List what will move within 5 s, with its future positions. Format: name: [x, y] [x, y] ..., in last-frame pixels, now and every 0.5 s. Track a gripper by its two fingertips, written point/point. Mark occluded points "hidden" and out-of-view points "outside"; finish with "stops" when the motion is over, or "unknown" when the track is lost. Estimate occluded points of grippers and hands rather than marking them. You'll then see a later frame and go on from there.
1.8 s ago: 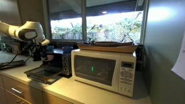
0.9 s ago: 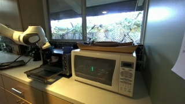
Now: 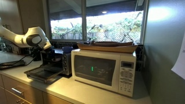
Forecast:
gripper: [55, 61]/[55, 60] [56, 61]/[56, 61] [56, 61]/[56, 60] [56, 62]/[56, 61] [55, 63]/[56, 61] [54, 66]/[57, 61] [53, 67]/[57, 61] [53, 67]/[57, 61] [55, 66]/[57, 60] [55, 66]/[56, 60] [57, 63]/[56, 58]

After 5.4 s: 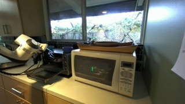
gripper: [57, 60]/[56, 56] [58, 59]/[54, 55] [55, 57]/[51, 54] [50, 59]/[45, 55] [50, 57]/[45, 54] [48, 53]/[42, 49] [44, 53]/[40, 48] [40, 45]/[38, 40] [40, 46]/[38, 40] [41, 44]/[39, 39] [45, 46]/[43, 42]

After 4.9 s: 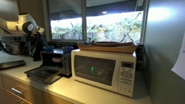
light blue bowl: [49, 48] [49, 48] [49, 48] [48, 48] [47, 47] [45, 45] [37, 44] [34, 49] [34, 55] [36, 56] [38, 57]
gripper: [45, 45]/[43, 41] [48, 46]/[47, 43] [48, 48]/[47, 46] [49, 50]/[48, 47] [48, 49]/[48, 49] [47, 46]/[47, 46] [39, 44]/[39, 44] [35, 49]/[35, 49] [35, 55]/[35, 55] [36, 56]/[37, 56] [37, 57]/[37, 57]

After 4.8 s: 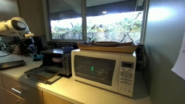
light blue bowl: [37, 57] [40, 58] [42, 58] [44, 58] [46, 58] stops
gripper: [36, 56]/[37, 56] [39, 59]/[39, 59] [41, 59]/[42, 59] [43, 59]/[43, 59] [46, 59]/[46, 58] [47, 59]/[47, 59] [47, 59]/[47, 58] [44, 61]/[47, 57] [43, 60]/[47, 55] [43, 59]/[46, 54] [42, 56]/[43, 52]

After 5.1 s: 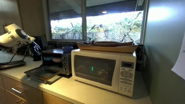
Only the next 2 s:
gripper: [41, 55]/[42, 51] [37, 54]/[36, 51] [34, 51]/[32, 49] [30, 46]/[27, 45] [27, 42]/[23, 41]

